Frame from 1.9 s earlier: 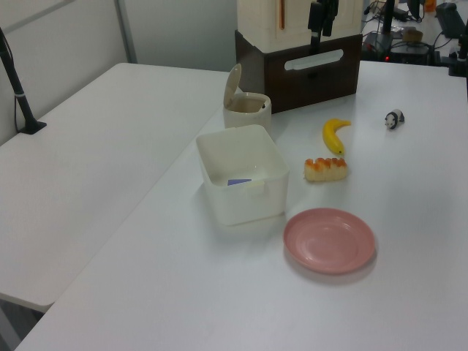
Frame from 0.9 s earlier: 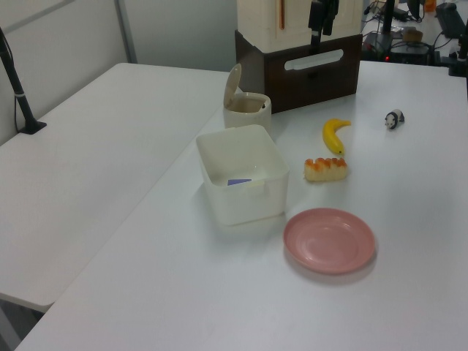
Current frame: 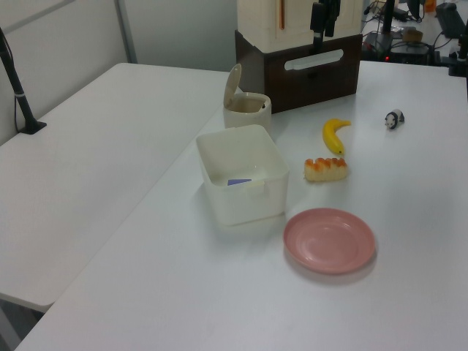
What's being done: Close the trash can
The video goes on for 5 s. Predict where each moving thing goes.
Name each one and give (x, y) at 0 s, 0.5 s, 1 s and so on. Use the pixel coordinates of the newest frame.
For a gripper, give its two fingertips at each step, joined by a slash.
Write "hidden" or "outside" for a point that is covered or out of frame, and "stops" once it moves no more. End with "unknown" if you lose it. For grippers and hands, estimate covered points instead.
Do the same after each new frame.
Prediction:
gripper: (328, 38)/(317, 48) (328, 38)/(317, 48) (326, 39)/(316, 49) (324, 46)/(318, 53) (284, 63)/(284, 63) (259, 60)/(259, 60) (248, 49)/(247, 49) (234, 65)/(234, 65) (233, 59)/(232, 59) (230, 57)/(230, 57) (230, 63)/(230, 63)

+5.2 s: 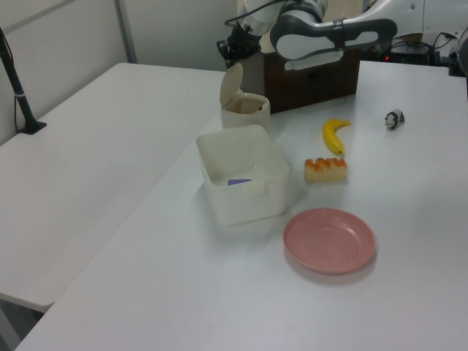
gripper: (229, 66)/(228, 66) (229, 73)/(229, 73) (240, 78)/(240, 78) (249, 88)/(249, 88) (252, 95)/(252, 95) (255, 104)/(255, 104) (257, 106)/(256, 106) (258, 106)/(258, 106) (260, 93)/(260, 93) (269, 61)/(268, 61) (312, 48)/(311, 49)

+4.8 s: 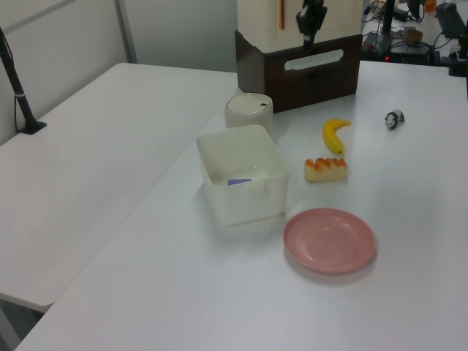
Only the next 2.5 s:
gripper: (306, 51)/(306, 51) (315, 47)/(310, 50) (322, 30)/(310, 37) (325, 22)/(313, 30) (327, 24)/(316, 32) (328, 27)/(317, 35)

